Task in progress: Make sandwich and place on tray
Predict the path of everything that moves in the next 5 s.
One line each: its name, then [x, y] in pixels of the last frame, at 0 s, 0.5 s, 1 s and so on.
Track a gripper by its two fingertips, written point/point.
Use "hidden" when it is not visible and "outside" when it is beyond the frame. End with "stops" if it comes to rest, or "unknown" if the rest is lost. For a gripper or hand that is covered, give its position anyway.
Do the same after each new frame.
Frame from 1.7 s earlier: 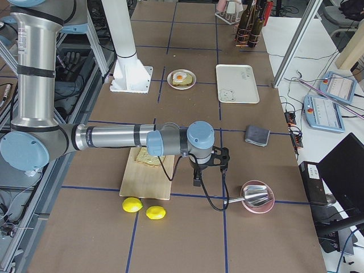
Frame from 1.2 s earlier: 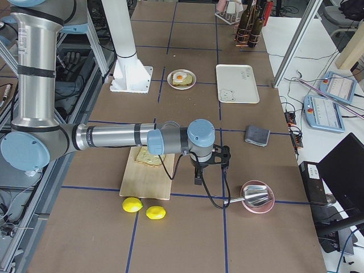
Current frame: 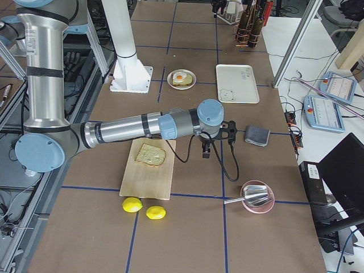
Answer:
bread slice: [151, 155] [151, 155] [151, 155] [151, 155] [151, 155] [151, 155] [150, 155] [150, 155] [156, 147] [167, 132] [176, 111]
robot's left gripper: [220, 15]/[214, 19] [218, 27]/[214, 30] [211, 37]/[209, 40] [207, 41]/[205, 44] [205, 43]/[203, 46] [205, 43]/[203, 46] [205, 43]/[203, 46] [205, 43]/[203, 46] [205, 44]/[203, 46] [204, 45]/[202, 48] [200, 51]/[199, 54]
robot's right gripper: [206, 135]/[206, 153] [189, 142]/[187, 159] [173, 147]/[169, 164] [160, 149]/[155, 164] [152, 156]/[148, 171] [150, 159]/[146, 171] [148, 162]/[146, 169] [147, 163]/[146, 167] [149, 159]/[148, 161] [162, 140]/[162, 142] [180, 117]/[180, 118]

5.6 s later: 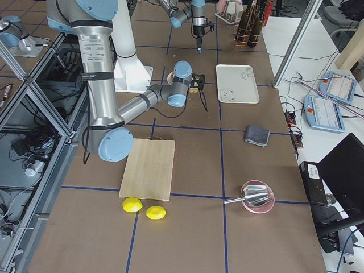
bread slice: [188, 85] [184, 78] [181, 76] [181, 76] [181, 76] [181, 76] [181, 76] [181, 76] [184, 76] [198, 72] [211, 69]
white plate with toast and fried egg: [181, 79] [181, 79] [181, 79] [181, 79] [181, 79] [181, 79] [181, 79] [181, 79] [184, 78] [197, 76] [210, 73]
robot's left gripper: [199, 52]/[199, 55] [199, 52]/[199, 55] [199, 53]/[199, 55] [197, 55]/[197, 58] [189, 64]/[189, 66] [182, 69]/[182, 71] [180, 72]/[180, 73] [180, 73]/[180, 74] [180, 73]/[180, 74] [183, 71]/[183, 71] [198, 66]/[198, 66]
robot's right gripper: [187, 89]/[187, 90] [181, 77]/[181, 78] [180, 78]/[180, 79] [185, 72]/[184, 78] [199, 68]/[196, 81] [205, 74]/[203, 87] [207, 78]/[206, 91] [207, 81]/[206, 94] [208, 86]/[208, 99] [209, 100]/[211, 112] [213, 117]/[217, 130]

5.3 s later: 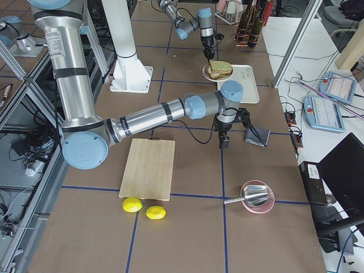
bread slice: [220, 67] [228, 70] [236, 74] [238, 75] stops
white plate with toast and fried egg: [218, 72] [226, 75] [234, 79] [236, 80] stops
robot's left gripper: [210, 66]/[210, 66] [219, 71]/[220, 71] [223, 74]/[223, 74] [224, 74]/[227, 74] [217, 60]/[223, 61] [216, 40]/[219, 44] [219, 20]/[218, 26] [219, 3]/[216, 9] outside/[212, 4] outside/[208, 3] outside
robot's right gripper: [216, 132]/[220, 147] [218, 144]/[221, 161] [219, 145]/[222, 162] [219, 145]/[222, 163] [219, 146]/[222, 163] [219, 147]/[221, 165] [218, 154]/[219, 172] [218, 157]/[218, 177] [215, 160]/[215, 180] [212, 164]/[211, 183] [208, 168]/[208, 188]

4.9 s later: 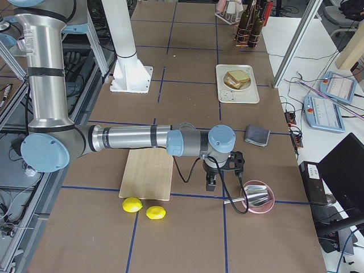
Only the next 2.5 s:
robot's right gripper: [209, 167]/[208, 187] [205, 171]/[203, 192] stops

